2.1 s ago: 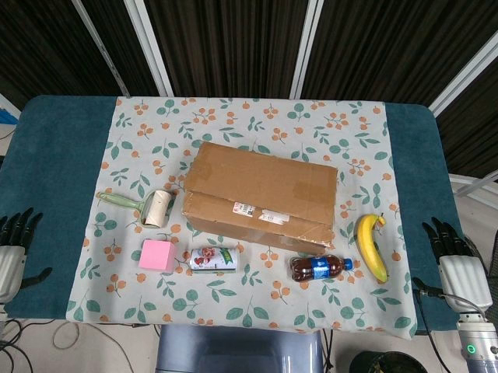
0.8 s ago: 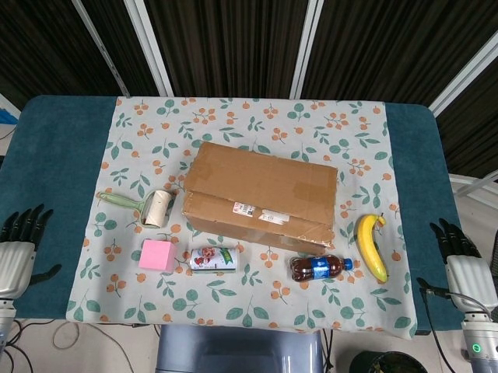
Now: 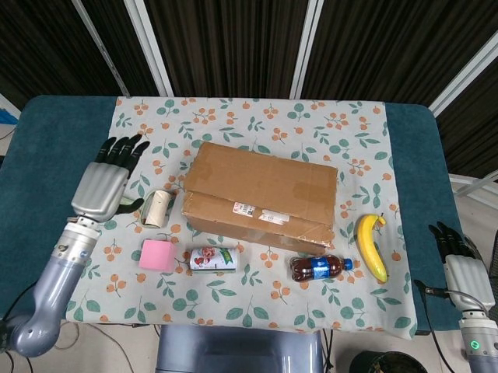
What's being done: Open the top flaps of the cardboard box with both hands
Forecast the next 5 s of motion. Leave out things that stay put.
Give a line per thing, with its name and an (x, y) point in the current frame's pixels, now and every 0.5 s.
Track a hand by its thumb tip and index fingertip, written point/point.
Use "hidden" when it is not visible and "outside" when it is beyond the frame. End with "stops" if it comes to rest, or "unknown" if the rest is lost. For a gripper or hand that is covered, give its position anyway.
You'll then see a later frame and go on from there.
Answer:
brown cardboard box: (260, 197) (260, 197) (260, 197) (260, 196) (262, 189) (264, 181) (260, 199) stops
left robot hand: (143, 200)/(149, 141) (181, 197)/(195, 141) (199, 195)/(216, 142) (211, 177)/(231, 125) (223, 132)/(241, 82) (236, 106)/(252, 54) (241, 123)/(259, 76) (227, 149)/(243, 120) (221, 164)/(233, 146) (223, 171)/(236, 155) (219, 171)/(237, 151)

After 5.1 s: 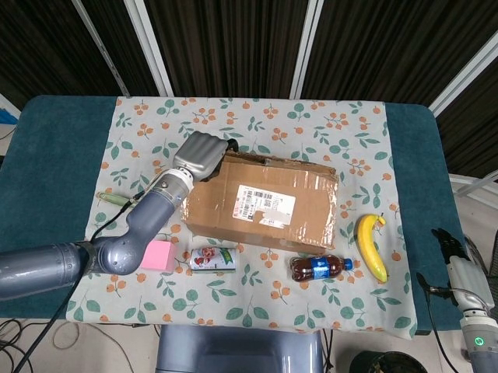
brown cardboard box: (259, 200) (261, 200) (261, 200) (259, 210) (257, 217) stops
left robot hand: (219, 171)/(237, 150) (221, 175)/(246, 152) (221, 191)/(253, 169) (209, 223)/(247, 196) (179, 228)/(209, 180) (120, 228)/(127, 169) (80, 240)/(74, 182) (74, 241)/(64, 182) (71, 239)/(60, 180) (75, 240)/(63, 181) (78, 242)/(67, 182)
right robot hand: (417, 274)/(432, 230) (417, 274)/(431, 230) (417, 274)/(431, 230) (417, 274)/(432, 230) (420, 273)/(435, 231) (418, 265)/(436, 215) (390, 216)/(390, 165) (331, 202)/(316, 167) (279, 201)/(257, 184) (270, 200)/(253, 191) (266, 204)/(251, 198)

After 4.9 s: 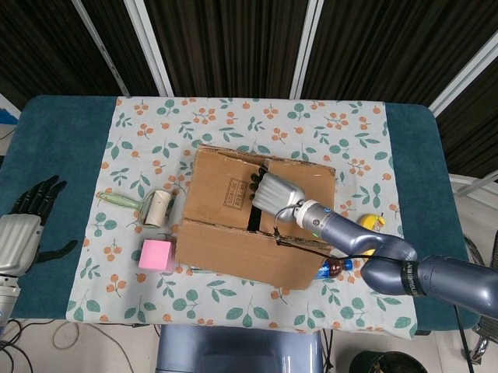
brown cardboard box: (258, 215) (258, 215) (258, 215) (258, 215) (258, 214) (260, 214) (263, 214) (271, 213) stops
left robot hand: (77, 242)/(66, 182) (80, 243)/(70, 184) (82, 245)/(72, 185) (84, 246)/(75, 186) (86, 247)/(78, 187) (88, 248)/(80, 188) (88, 249)/(80, 188) (88, 249)/(80, 188) (88, 248)/(81, 188) (88, 247)/(82, 186) (111, 217)/(123, 170)
right robot hand: (267, 204)/(252, 197) (266, 206)/(252, 200) (272, 204)/(259, 199) (281, 201)/(267, 194) (292, 206)/(276, 196) (305, 206)/(288, 193) (324, 197)/(306, 184) (344, 190)/(325, 175) (361, 188)/(342, 169) (377, 190)/(358, 169) (413, 220)/(407, 168)

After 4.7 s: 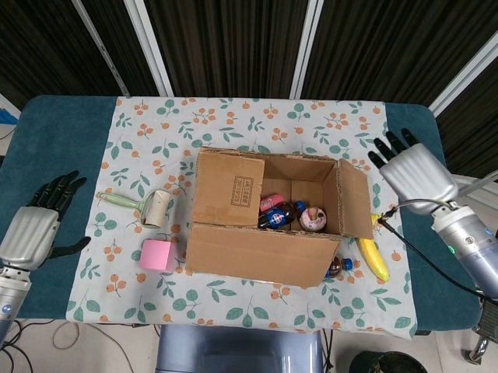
brown cardboard box: (275, 214) (275, 214) (275, 214) (275, 214) (274, 214) (260, 217) (257, 217) (256, 216) (253, 216) (246, 215) (239, 214)
left robot hand: (90, 238)/(86, 179) (125, 203)/(147, 164) (207, 195)/(237, 175) (256, 207)/(278, 197) (258, 211)/(274, 203) (251, 211)/(265, 203) (251, 203)/(272, 200) (243, 189)/(266, 185) (218, 186)/(241, 181) (183, 184)/(204, 176) (138, 186)/(157, 177)
right robot hand: (384, 216)/(370, 154) (432, 223)/(432, 177) (439, 228)/(442, 189) (441, 229)/(443, 192) (441, 229)/(441, 195) (445, 228)/(444, 194) (444, 228)/(442, 196) (442, 229)/(437, 200) (441, 230)/(435, 202) (439, 231)/(432, 205) (436, 232)/(429, 206)

